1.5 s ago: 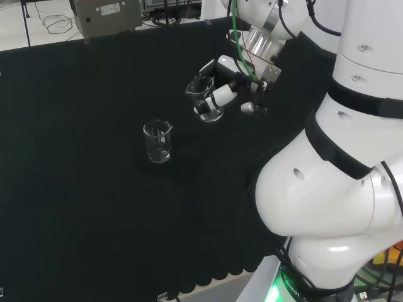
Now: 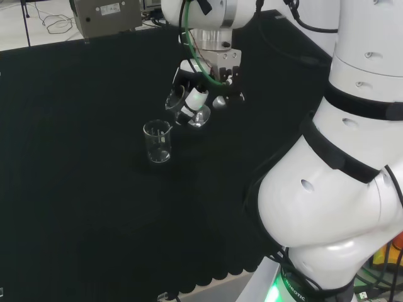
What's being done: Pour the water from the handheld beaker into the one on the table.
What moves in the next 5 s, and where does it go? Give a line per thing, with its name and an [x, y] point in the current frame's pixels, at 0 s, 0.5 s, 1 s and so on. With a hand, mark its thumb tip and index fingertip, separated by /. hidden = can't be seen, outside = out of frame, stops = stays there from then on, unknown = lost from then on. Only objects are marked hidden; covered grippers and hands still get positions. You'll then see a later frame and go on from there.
clear glass beaker: [188, 107] [187, 108] [186, 109] [185, 110] [184, 111] [183, 112] [182, 112] [180, 112] stops
five-fingered robot hand: [179, 121]/[176, 89] [179, 123]/[174, 92] [179, 125]/[172, 94] [179, 127]/[170, 96] [178, 129]/[168, 98] [177, 130]/[168, 99] [176, 131]/[167, 100] [175, 130]/[166, 100] stops

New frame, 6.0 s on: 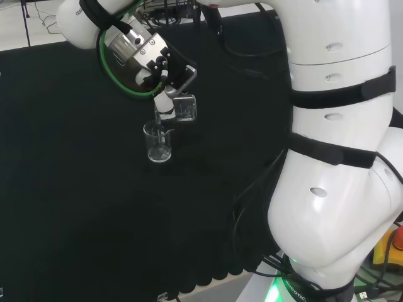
clear glass beaker: [176, 109] [174, 108] [172, 108] [171, 108] [170, 107] [169, 107] [169, 107] [169, 106] [170, 103] [175, 100] [182, 98]
five-fingered robot hand: [169, 128]/[162, 100] [168, 127]/[160, 99] [167, 128]/[158, 99] [166, 128]/[157, 99] [165, 127]/[156, 99] [165, 127]/[155, 99] [164, 127]/[155, 99] [164, 126]/[155, 98] [165, 122]/[156, 93] [171, 118]/[160, 88] [178, 115]/[166, 84]

